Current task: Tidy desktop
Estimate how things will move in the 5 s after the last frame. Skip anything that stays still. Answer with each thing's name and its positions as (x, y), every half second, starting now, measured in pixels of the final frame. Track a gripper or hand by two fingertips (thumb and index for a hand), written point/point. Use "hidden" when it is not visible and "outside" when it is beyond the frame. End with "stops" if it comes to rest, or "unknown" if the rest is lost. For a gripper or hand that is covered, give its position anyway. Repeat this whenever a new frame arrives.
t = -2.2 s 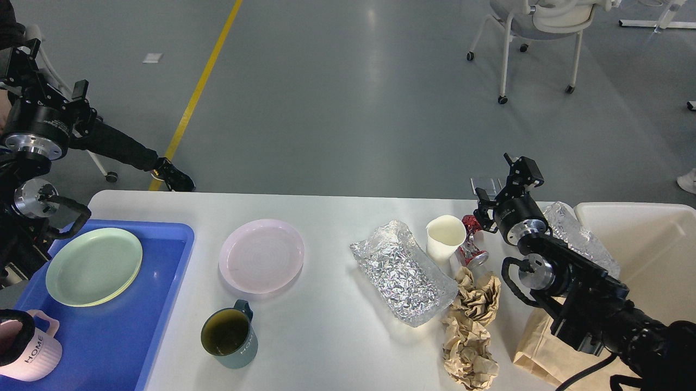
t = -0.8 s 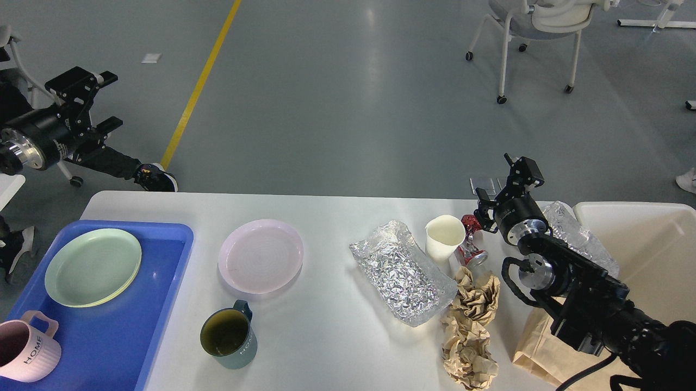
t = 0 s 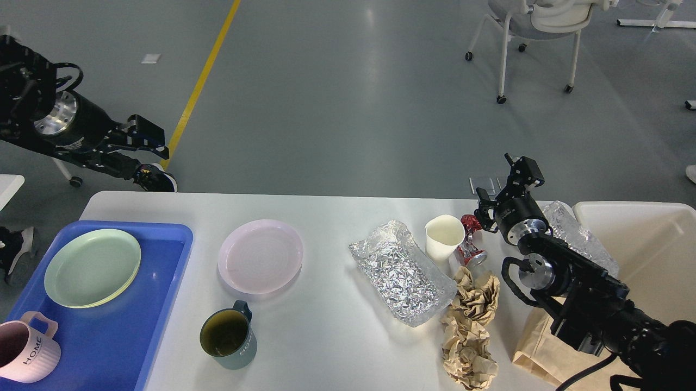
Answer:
dark teal mug: (229, 335) (229, 335) (229, 335) (229, 335) (229, 335) (225, 338) (213, 319) (195, 278) (107, 311) (94, 341) (94, 348)
robot's left gripper: (158, 150)/(115, 163) (156, 188)/(106, 177) (195, 244)/(146, 233) (213, 308)/(165, 298) (223, 326)/(181, 320) (202, 337)/(202, 337) (209, 322)/(209, 322) (169, 281)/(169, 281) (80, 320)/(80, 320) (63, 347)/(63, 347) (78, 351)/(48, 361)

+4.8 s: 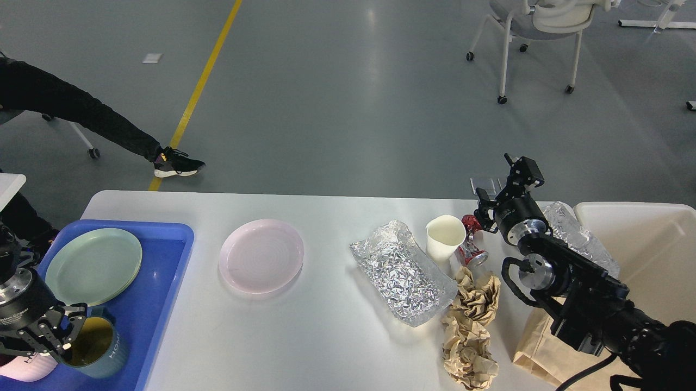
pink plate: (261, 256) (261, 256) (261, 256) (261, 256) (261, 256) (261, 256) (261, 256) (256, 266) (254, 274) stops
robot's left gripper: (74, 352)/(59, 357) (78, 343)/(26, 359) (97, 235)/(39, 240) (158, 216)/(105, 212) (211, 230)/(168, 233) (243, 247)/(204, 254) (242, 265)/(218, 271) (220, 288)/(220, 288) (211, 277)/(211, 277) (204, 229)/(204, 229) (222, 244)/(184, 253)

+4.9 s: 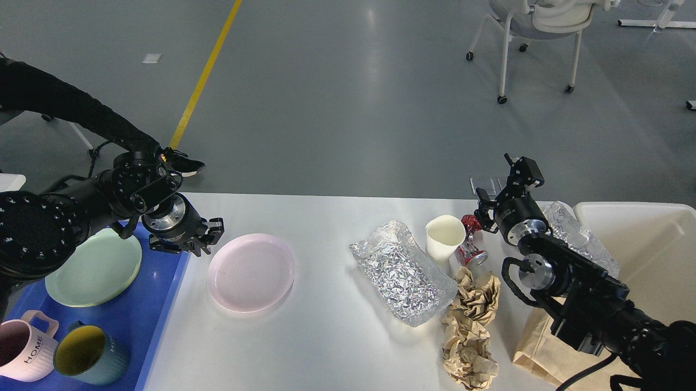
robot's left gripper: (220, 242)/(186, 251) (197, 226)/(151, 224) (172, 196)/(116, 185) (204, 235)/(159, 237) (227, 258)/(189, 265) (227, 283)/(202, 288) (209, 299)/(209, 299) (208, 267)/(208, 267) (206, 217)/(204, 218) (227, 231)/(185, 241) (212, 195)/(164, 199)

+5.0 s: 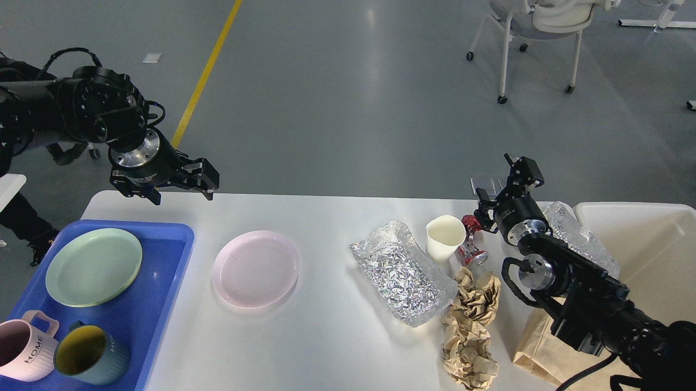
pink plate: (256, 269) (256, 269) (256, 269) (256, 269) (256, 269) (252, 275) (247, 259) (248, 227) (230, 182) (150, 197) (117, 225)
robot's left gripper: (211, 192)/(164, 196) (218, 206)/(172, 210) (240, 240)/(200, 244) (235, 257)/(202, 262) (220, 275)/(199, 279) (210, 287)/(210, 287) (209, 270)/(209, 270) (201, 228)/(201, 228) (184, 181)/(184, 181) (98, 216)/(98, 216) (78, 253)/(78, 253)

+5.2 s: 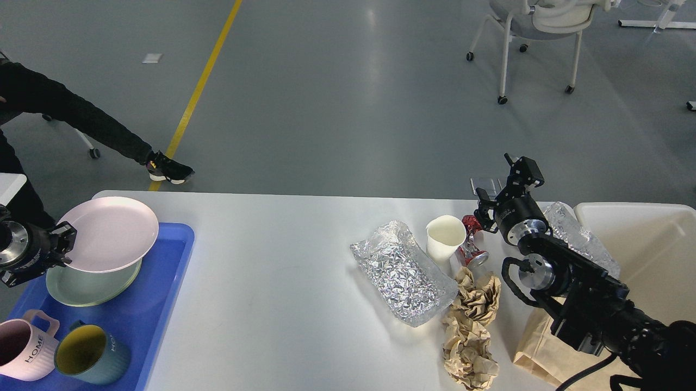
pink plate: (107, 235) (88, 253) (93, 265) stops
human hand: outside (17, 110)/(20, 118) outside outside (19, 103)/(23, 110) (22, 99)/(27, 106) (25, 96)/(29, 103) (22, 98)/(27, 105) (19, 103)/(23, 110) (10, 109)/(15, 117) (12, 106)/(17, 113)
robot's left gripper: (60, 259)/(60, 259) (42, 279)/(42, 279) (43, 253)/(6, 289) (35, 234)/(0, 271) (23, 168)/(48, 207) (8, 142)/(62, 162) (60, 116)/(110, 137) (110, 150)/(156, 170) (132, 172)/(176, 192) stops

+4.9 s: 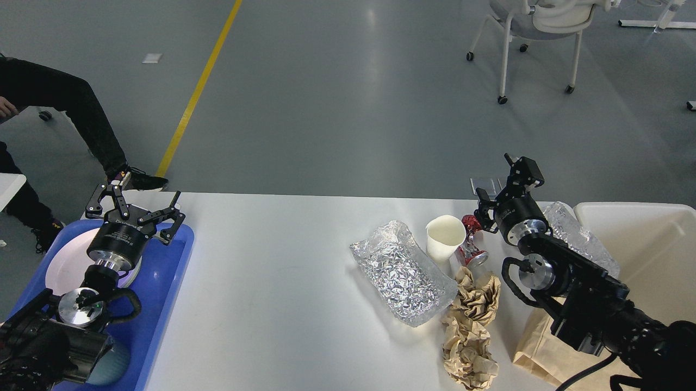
robot's right gripper: (505, 155)/(480, 187) (505, 155)/(480, 187) (504, 155)/(478, 186) (527, 150)/(500, 182) (556, 164)/(521, 190) (556, 132)/(520, 160) (503, 86)/(508, 123) (496, 189)/(537, 208) (490, 166)/(537, 175) (476, 128)/(527, 137) (466, 222)/(510, 233)

